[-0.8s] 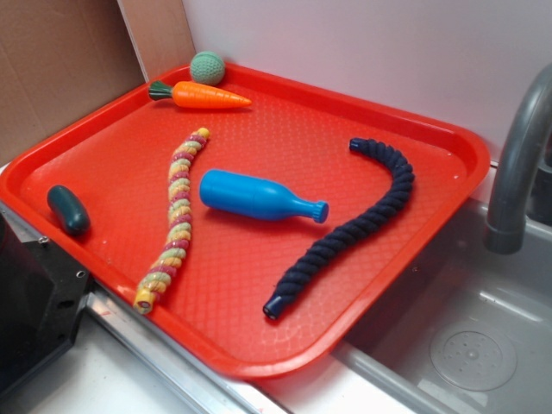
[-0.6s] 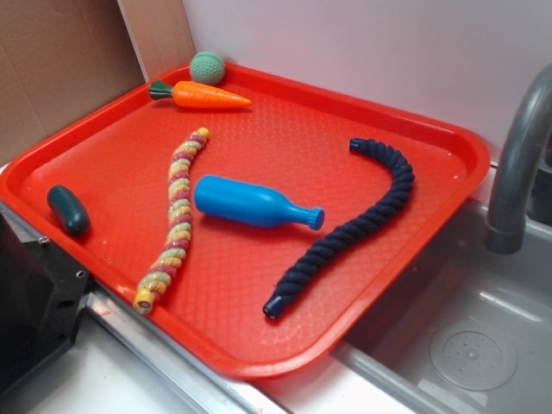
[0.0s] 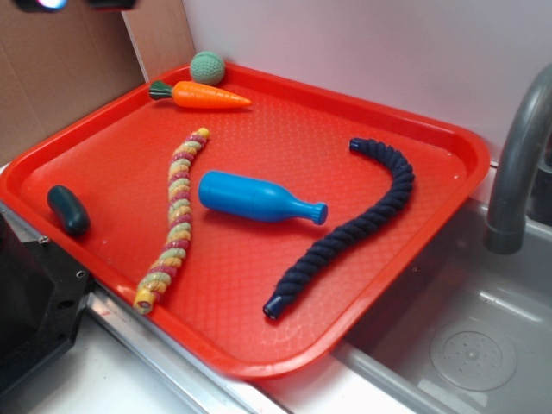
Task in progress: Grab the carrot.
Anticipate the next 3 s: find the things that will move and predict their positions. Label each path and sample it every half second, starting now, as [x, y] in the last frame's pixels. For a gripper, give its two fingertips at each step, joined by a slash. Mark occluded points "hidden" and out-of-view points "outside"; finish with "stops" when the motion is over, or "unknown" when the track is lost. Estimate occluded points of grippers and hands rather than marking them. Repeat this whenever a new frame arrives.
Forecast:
orange toy carrot: [198, 95] [198, 95] [198, 95] [198, 95] [199, 94] [199, 90] [193, 82]
robot's right gripper: [66, 14]/[125, 12] [128, 34]/[196, 22] [139, 53]/[204, 41] [169, 91]/[222, 66] [183, 109]/[230, 86] [190, 110]/[233, 90] [174, 63]/[211, 53]

